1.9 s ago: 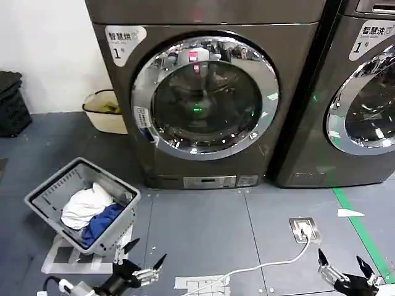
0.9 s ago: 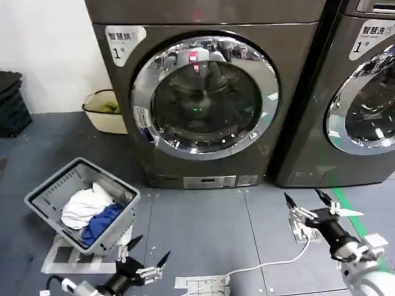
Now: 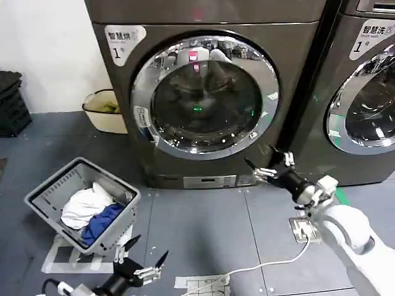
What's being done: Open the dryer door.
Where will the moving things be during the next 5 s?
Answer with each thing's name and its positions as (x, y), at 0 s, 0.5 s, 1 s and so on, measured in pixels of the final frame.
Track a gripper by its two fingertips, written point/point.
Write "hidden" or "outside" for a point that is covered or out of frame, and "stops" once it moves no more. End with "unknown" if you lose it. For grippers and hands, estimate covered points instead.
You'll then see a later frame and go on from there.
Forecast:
left gripper: (141, 234)/(169, 250) (136, 234)/(164, 249) (133, 234)/(162, 249) (133, 234)/(161, 248) (133, 233)/(161, 247) (133, 233)/(161, 247) stops
right gripper: (244, 158)/(268, 144) (223, 145)/(246, 130) (204, 138)/(226, 123) (188, 135)/(210, 120) (175, 132)/(197, 117) (164, 130)/(185, 116) (154, 130)/(175, 115) (144, 130)/(165, 114) (139, 129)/(160, 113) (136, 129)/(157, 113) (131, 131)/(152, 114)

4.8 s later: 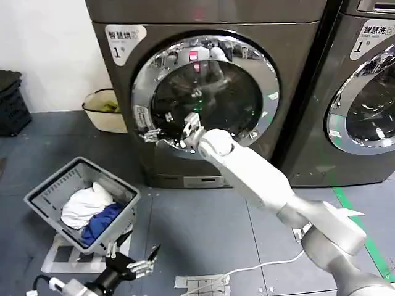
round chrome and glass dryer door: (206, 97) (206, 97) (205, 98) (203, 101) (201, 103) (203, 111) (205, 121) (210, 129) (219, 133) (225, 137) (242, 144)
left gripper: (133, 230)/(161, 244) (133, 229)/(161, 243) (124, 223)/(152, 236) (103, 208)/(132, 220) (81, 192)/(112, 204) (85, 166)/(111, 178) (100, 153)/(123, 165) (122, 146)/(145, 162) (146, 147)/(168, 173) (163, 147)/(183, 174) (188, 144)/(209, 170)
right gripper: (133, 129)/(154, 113) (128, 132)/(151, 116) (125, 136)/(148, 119) (124, 143)/(147, 123) (123, 150)/(146, 126) (129, 166)/(149, 137) (142, 191)/(156, 153) (161, 204)/(173, 161) (201, 188)/(209, 155) (249, 178)/(259, 149) outside

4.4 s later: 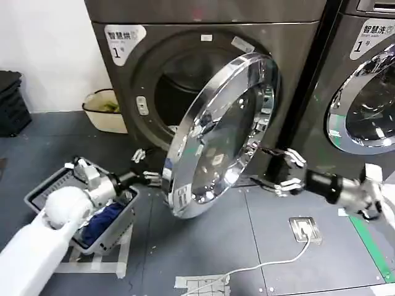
round chrome and glass dryer door: (222, 135) (238, 143) (255, 150) (276, 158) (310, 163) (336, 159) (342, 153) stops
left gripper: (157, 147)/(178, 175) (183, 144)/(204, 171) (209, 141)/(231, 167) (234, 138)/(256, 164) (256, 137)/(275, 162) (273, 137)/(290, 160) (282, 133)/(303, 155) (280, 135)/(302, 159) (259, 144)/(280, 170) (200, 158)/(222, 177) (141, 173)/(165, 184)

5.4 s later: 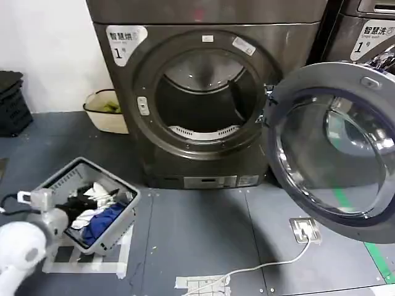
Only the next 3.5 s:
left gripper: (94, 184)/(119, 190) (97, 191)/(95, 202) (94, 195)/(84, 210) (93, 195)/(80, 212) (92, 191)/(79, 208) stops

